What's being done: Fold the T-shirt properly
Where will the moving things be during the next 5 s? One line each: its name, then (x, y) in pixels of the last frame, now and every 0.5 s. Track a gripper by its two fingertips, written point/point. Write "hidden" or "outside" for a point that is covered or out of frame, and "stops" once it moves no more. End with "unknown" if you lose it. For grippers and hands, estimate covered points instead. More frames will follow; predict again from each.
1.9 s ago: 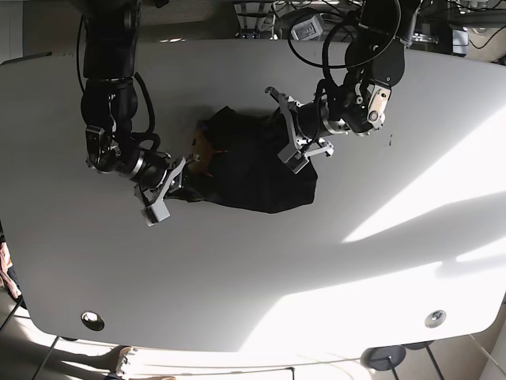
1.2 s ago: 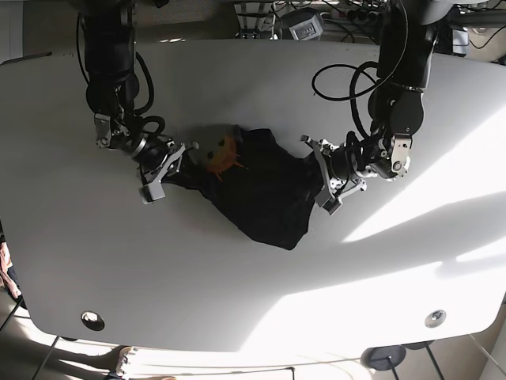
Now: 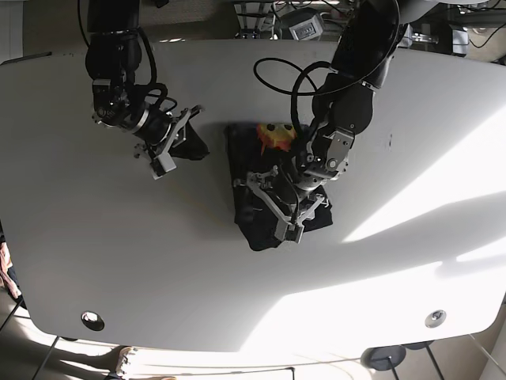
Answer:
black T-shirt with orange print: (276, 184) (330, 192) (476, 158) (495, 138) (493, 138) (493, 138) (492, 137) (491, 137) hidden hidden hidden
navy T-shirt with white stripes: hidden hidden hidden hidden (206, 364) (199, 318) (205, 267) (217, 227) (220, 219) (218, 220) (214, 221)
robot's left gripper: (279, 226)/(253, 221) (342, 196)/(319, 188) (476, 163)/(457, 155) outside/(498, 148) (430, 212)/(412, 202) (363, 110)/(340, 107) (352, 53)/(328, 51) (362, 104)/(328, 102) (367, 118)/(333, 116) (381, 117)/(347, 115) (382, 126)/(349, 125)
robot's right gripper: (202, 156)/(200, 158) (190, 164)/(187, 165) (190, 166)/(187, 168) (189, 161)/(187, 163) (170, 173)/(167, 174) (167, 106)/(164, 107) (152, 80)/(149, 81) (175, 137)/(158, 146) (263, 181)/(246, 202) (311, 183)/(295, 212) (279, 189)/(264, 215)

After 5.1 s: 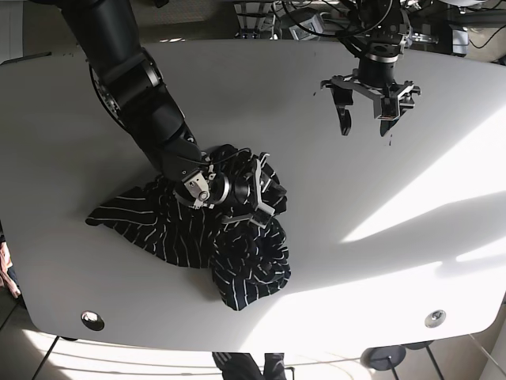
navy T-shirt with white stripes: (213, 221) (224, 244) (235, 268) (227, 280) (212, 286) (214, 285) (215, 284) (210, 291) (215, 276) (229, 243) (243, 211)
robot's left gripper: (382, 126)/(349, 125) (382, 129)/(348, 128) (381, 137)/(347, 136) (376, 156)/(340, 153) (365, 193)/(330, 191) (309, 234)/(279, 229) (292, 228)/(264, 222) (318, 224)/(317, 223) (424, 341)/(423, 341) (496, 347)/(495, 347) (468, 210)/(467, 210)
robot's right gripper: (277, 191)/(268, 205) (250, 217)/(246, 221) outside outside outside outside outside outside outside outside (137, 218)/(132, 219)

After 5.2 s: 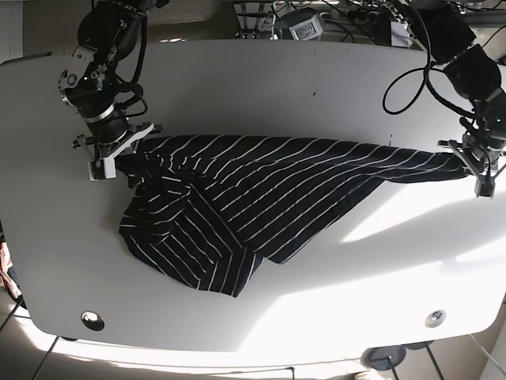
navy T-shirt with white stripes: (248, 198) (263, 154) (263, 154) (263, 154) (268, 205) (273, 256) (274, 305) (255, 335) (236, 308) (267, 227) (259, 191)
robot's left gripper: (471, 174)/(470, 174) (474, 155)/(473, 155) (475, 156)/(474, 155) (475, 156)/(474, 156) (478, 157)/(477, 157) (494, 197)/(493, 197) outside outside outside (500, 245)/(499, 244) (488, 176)/(487, 176)
robot's right gripper: (136, 174)/(132, 175) (125, 119)/(97, 113) (133, 212)/(104, 213) (146, 234)/(123, 230) (162, 228)/(152, 226) (156, 262)/(154, 263) outside outside outside (134, 266)/(131, 268) (125, 153)/(123, 154)

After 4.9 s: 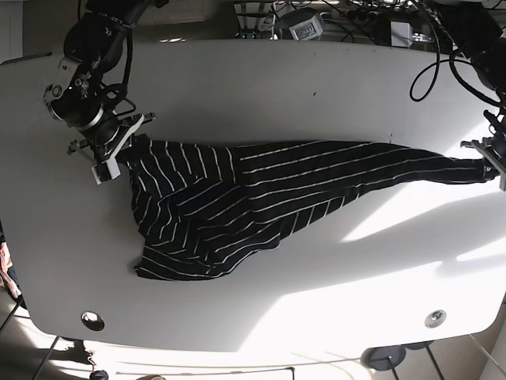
navy T-shirt with white stripes: (264, 196) (240, 168) (246, 165) (250, 163) (249, 176) (245, 238) (241, 300) (251, 298) (263, 306) (274, 311) (271, 211)
robot's left gripper: (488, 180)/(487, 180) (491, 163)/(490, 163) (492, 163)/(492, 163) (488, 164)/(487, 164) (488, 164)/(487, 164) (489, 172)/(488, 172) (495, 300)/(494, 300) outside outside outside (498, 179)/(497, 179)
robot's right gripper: (133, 163)/(130, 163) (110, 126)/(108, 126) (130, 154)/(87, 159) (145, 228)/(109, 232) (156, 215)/(128, 212) (148, 220)/(147, 220) (82, 369)/(79, 369) outside outside outside (105, 164)/(103, 164)

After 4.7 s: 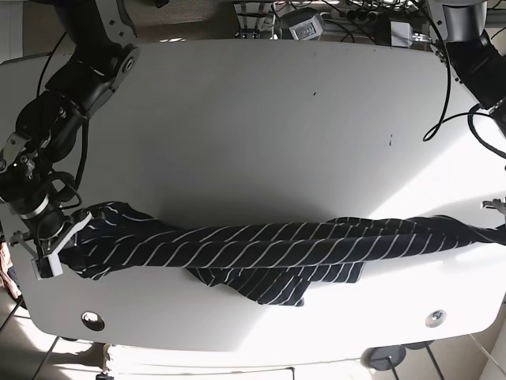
navy T-shirt with white stripes: (266, 249) (275, 185) (273, 181) (274, 180) (274, 180) (274, 179) (276, 182) (286, 188) (302, 190) stops
robot's left gripper: outside (491, 168)/(490, 168) (491, 160)/(490, 160) (487, 139)/(464, 135) (410, 232)/(387, 228) (386, 237)/(366, 238) (362, 239)/(361, 239) (444, 257)/(442, 257) (476, 220)/(475, 220) stops
robot's right gripper: (79, 284)/(77, 285) (111, 141)/(109, 141) (133, 122)/(92, 131) (133, 137)/(92, 146) (133, 140)/(91, 149) (132, 140)/(91, 149) (122, 169)/(84, 174) (114, 149)/(78, 149) (161, 142)/(127, 146) (195, 117)/(161, 132) (194, 131)/(192, 132)

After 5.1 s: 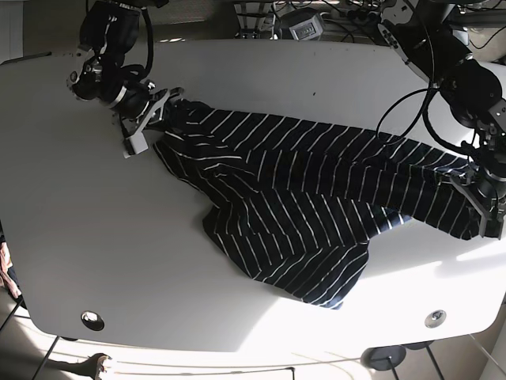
navy T-shirt with white stripes: (304, 191) (293, 258) (285, 304) (287, 263) (292, 228) (302, 203) (311, 177) (311, 177) (302, 170) (292, 162) (285, 155)
robot's left gripper: (477, 222)/(475, 221) (433, 312)/(431, 311) outside outside (464, 182)/(463, 182) (466, 138)/(465, 138) (487, 122)/(486, 121) (487, 116)/(485, 116) (488, 121)/(470, 115) (485, 111)/(462, 104) (487, 164)/(463, 162)
robot's right gripper: (179, 132)/(178, 133) (130, 215)/(129, 215) outside (77, 342)/(75, 342) (124, 155)/(123, 155) (157, 137)/(123, 148) (162, 167)/(128, 170) (194, 168)/(161, 173) (147, 160)/(146, 160) (122, 131)/(121, 131) (128, 157)/(103, 159)

